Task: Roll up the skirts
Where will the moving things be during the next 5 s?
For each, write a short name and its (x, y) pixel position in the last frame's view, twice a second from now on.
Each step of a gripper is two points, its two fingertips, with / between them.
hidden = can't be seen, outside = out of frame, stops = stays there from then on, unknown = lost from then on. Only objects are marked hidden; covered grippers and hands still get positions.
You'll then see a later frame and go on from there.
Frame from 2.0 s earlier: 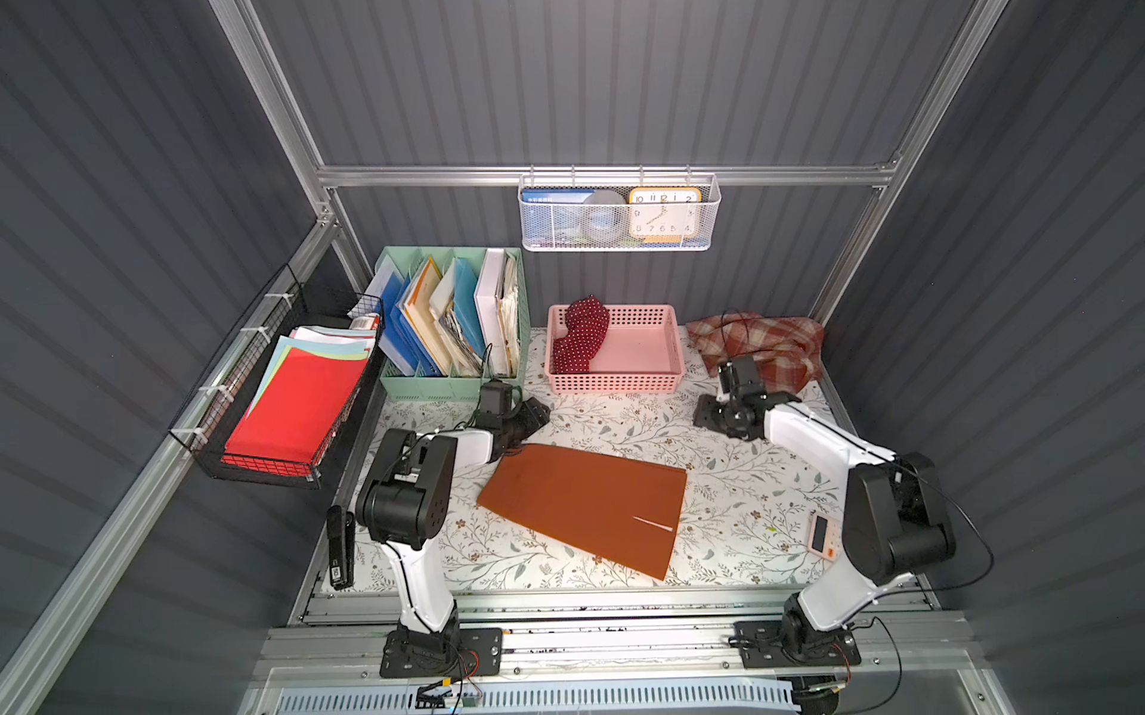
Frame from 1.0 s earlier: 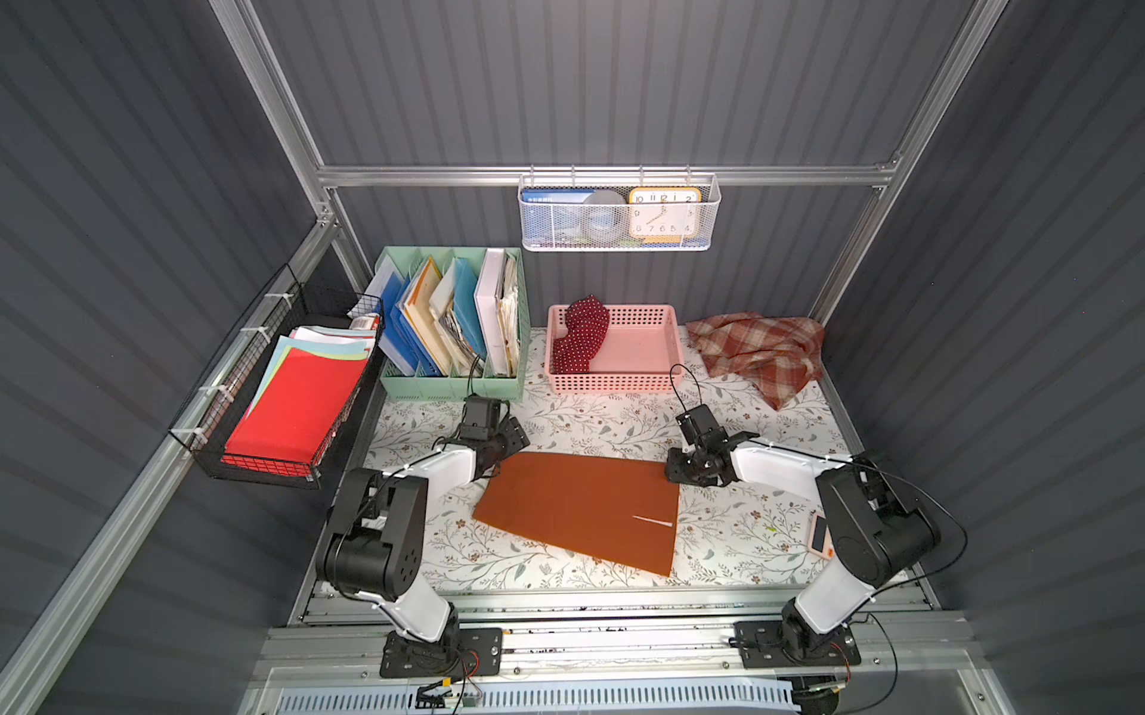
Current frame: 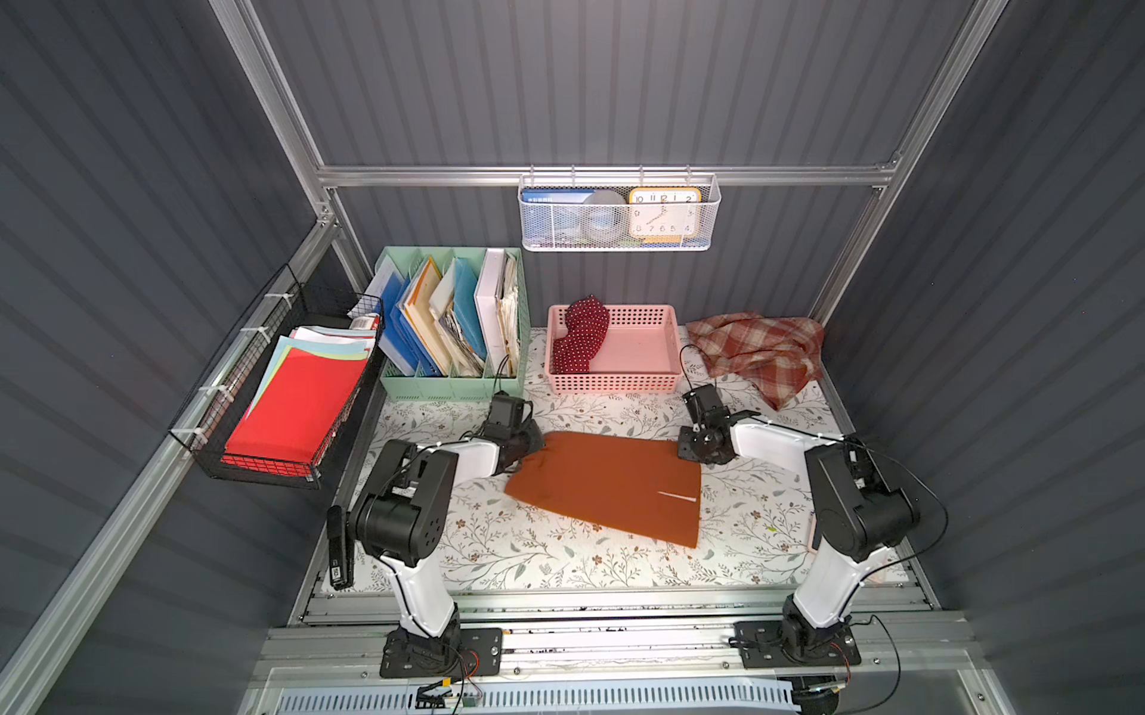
rust-orange skirt: (614, 484) (633, 449) (635, 450) (633, 450) (632, 458) (645, 488) (644, 494) (642, 490) stops
robot's left gripper: (537, 436)/(537, 436) (560, 412)/(560, 412) (551, 422)/(563, 416) (498, 437)/(512, 423) (490, 443)/(508, 428) (545, 469)/(556, 463) (566, 511)/(584, 506) (579, 525)/(595, 522) (585, 551)/(605, 546) (594, 556)/(606, 553) (599, 555)/(600, 555)
robot's right gripper: (690, 450)/(693, 450) (696, 406)/(706, 407) (703, 413)/(719, 416) (592, 440)/(593, 440) (568, 487)/(569, 487) (636, 550)/(637, 550) (701, 510)/(710, 511) (700, 497)/(709, 499) (682, 462)/(690, 464) (688, 478)/(696, 480) (688, 476)/(696, 478)

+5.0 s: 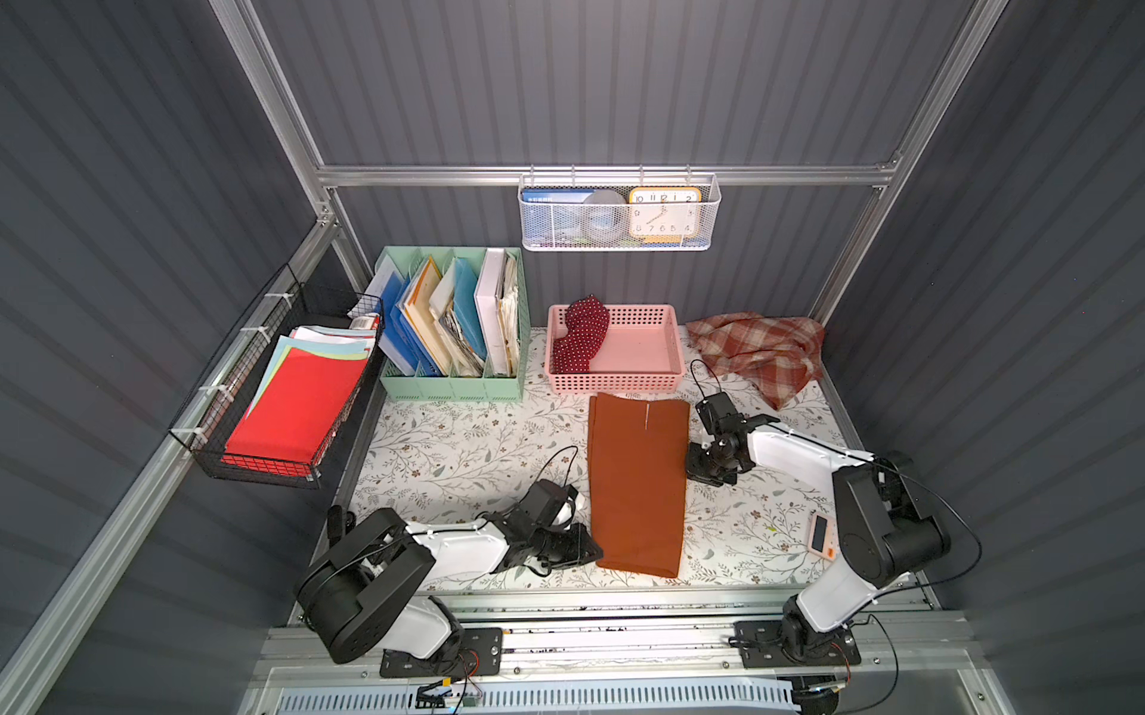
robot's left gripper: (599, 555)/(600, 555) (601, 540)/(601, 540) (608, 528)/(608, 528) (602, 511)/(602, 511) (604, 513)/(604, 513) (602, 512)/(602, 512) (598, 507)/(598, 507) (594, 526)/(594, 526) (550, 513)/(570, 497) (530, 480)/(547, 464) (530, 496)/(547, 482)
robot's right gripper: (688, 476)/(696, 478) (697, 482)/(706, 484) (672, 511)/(697, 506) (636, 570)/(665, 535) (619, 565)/(642, 525) (623, 547)/(644, 513) (629, 535)/(645, 507) (632, 514)/(640, 504) (629, 531)/(631, 526) (623, 560)/(625, 555) (600, 565)/(602, 562)

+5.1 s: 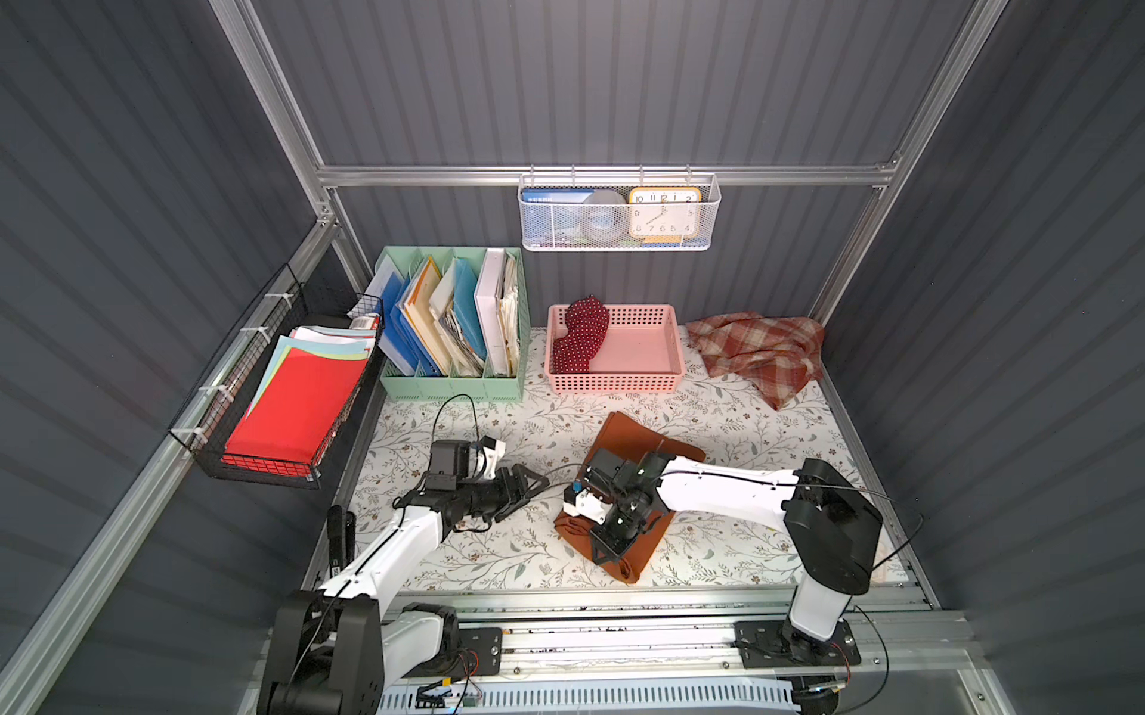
robot's left gripper: (530, 498)/(547, 483) (523, 510)/(540, 498) (540, 544)/(548, 539) (543, 547)/(554, 539) (549, 543)/(568, 532) (574, 532)/(593, 522) (566, 513)/(586, 502) (572, 509)/(572, 509) (571, 512)/(571, 512) (579, 523)/(579, 523) (580, 526)/(580, 526)
robot's right gripper: (595, 562)/(597, 559) (589, 564)/(598, 558) (589, 559)/(601, 552) (597, 543)/(610, 534) (606, 535)/(619, 524) (606, 534)/(619, 523) (606, 533)/(619, 522) (607, 531)/(620, 519) (623, 532)/(639, 518) (611, 532)/(617, 526) (629, 555)/(633, 553)

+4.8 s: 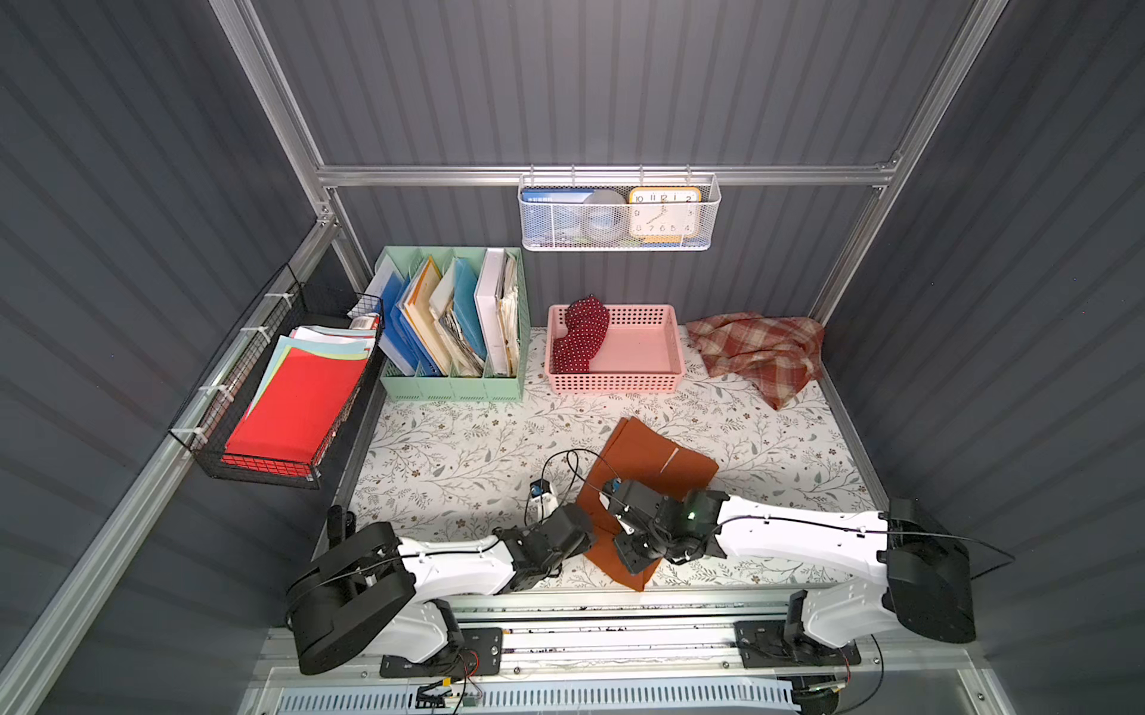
robot's left gripper: (580, 526)/(580, 526) (580, 527)/(580, 527) (586, 521)/(586, 521) (593, 526)/(593, 526) (595, 526)/(595, 526) (594, 525)/(594, 525) (594, 514)/(594, 514) (594, 507)/(594, 507) (589, 502)/(589, 502) (555, 508)/(589, 488) (514, 522)/(551, 498)
robot's right gripper: (619, 551)/(623, 548) (635, 556)/(639, 555) (636, 552)/(656, 539) (614, 609)/(631, 571) (604, 588)/(616, 553) (610, 569)/(621, 539) (612, 559)/(625, 533) (614, 551)/(623, 535) (612, 544)/(614, 539) (597, 546)/(599, 543) (611, 550)/(613, 547)

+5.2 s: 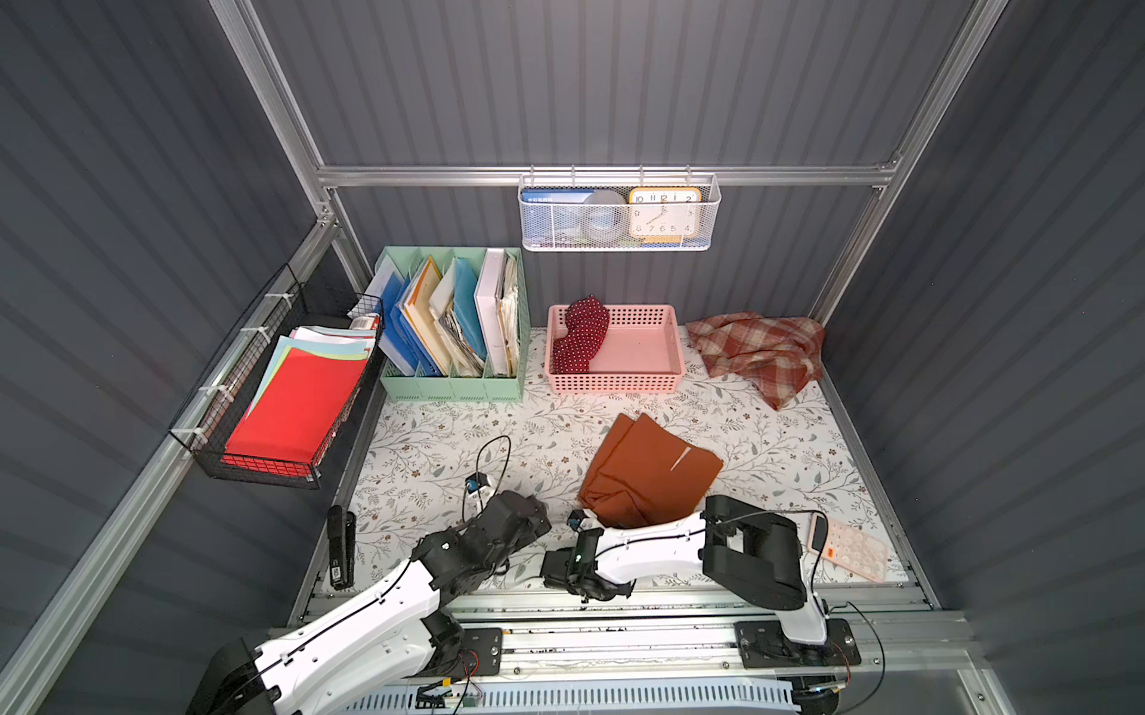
rust-orange skirt: (646, 479) (649, 514) (642, 541) (643, 534) (654, 530) (666, 527) (671, 524) (665, 518) (658, 504) stops
robot's left gripper: (504, 527)/(543, 504) (488, 501)/(524, 476) (504, 502)/(539, 479) (512, 508)/(545, 486) (538, 522)/(566, 505) (557, 515)/(586, 500) (588, 510)/(619, 497) (601, 510)/(632, 498) (604, 506)/(632, 494) (598, 486)/(620, 478) (613, 484)/(613, 484)
robot's right gripper: (634, 541)/(636, 537) (628, 584)/(630, 581) (615, 599)/(617, 595) (626, 575)/(629, 574) (639, 558)/(641, 558) (661, 553)/(668, 553) (664, 554)/(673, 554) (653, 541)/(662, 539) (644, 524)/(647, 523) stops

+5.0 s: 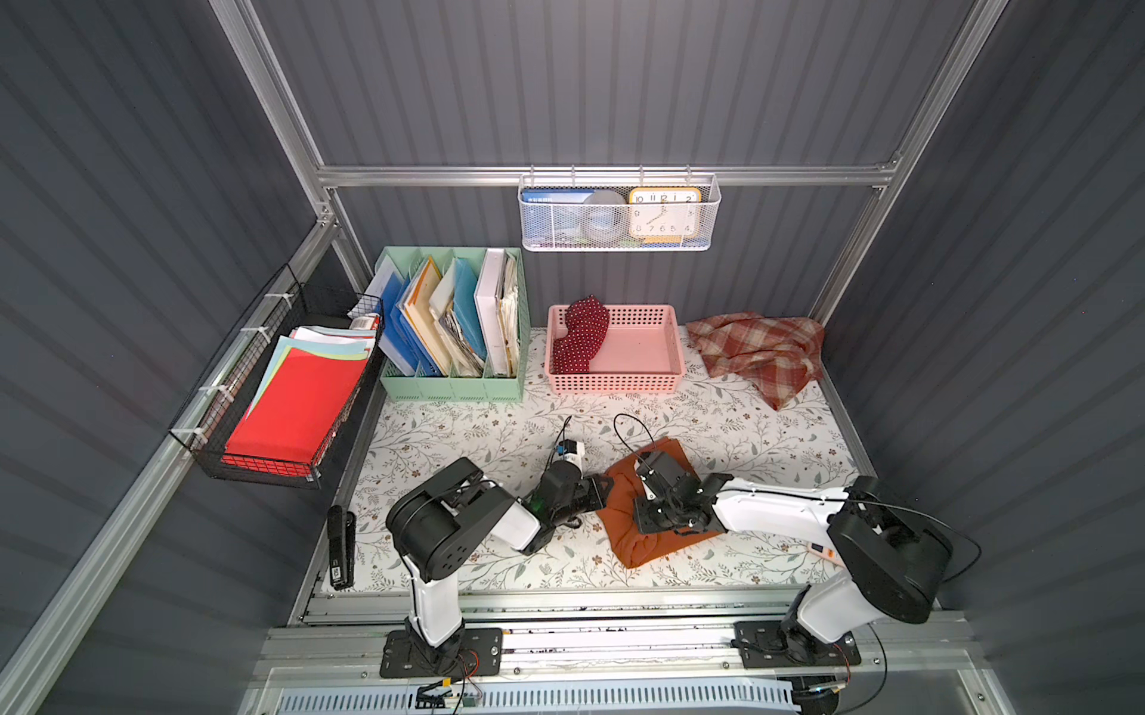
rust-orange skirt: (657, 500) (651, 515) (650, 522) (651, 526) (653, 527) (642, 517) (630, 509) (630, 513) (633, 522) (629, 518) (625, 509)
robot's left gripper: (613, 484)/(613, 484) (604, 502)/(604, 502) (601, 501)/(601, 501) (604, 509)/(604, 509) (606, 508)/(606, 508) (588, 513)/(588, 513) (581, 527)/(581, 527) (582, 529)/(582, 529) (583, 529)/(583, 529) (582, 527)/(582, 527) (567, 516)/(567, 516)
robot's right gripper: (637, 520)/(643, 518) (646, 543)/(662, 539) (662, 551)/(677, 547) (653, 543)/(653, 543) (662, 567)/(662, 567) (646, 543)/(647, 543) (641, 519)/(642, 519) (663, 518)/(663, 518) (696, 526)/(697, 526) (686, 507)/(687, 507) (654, 466)/(655, 466)

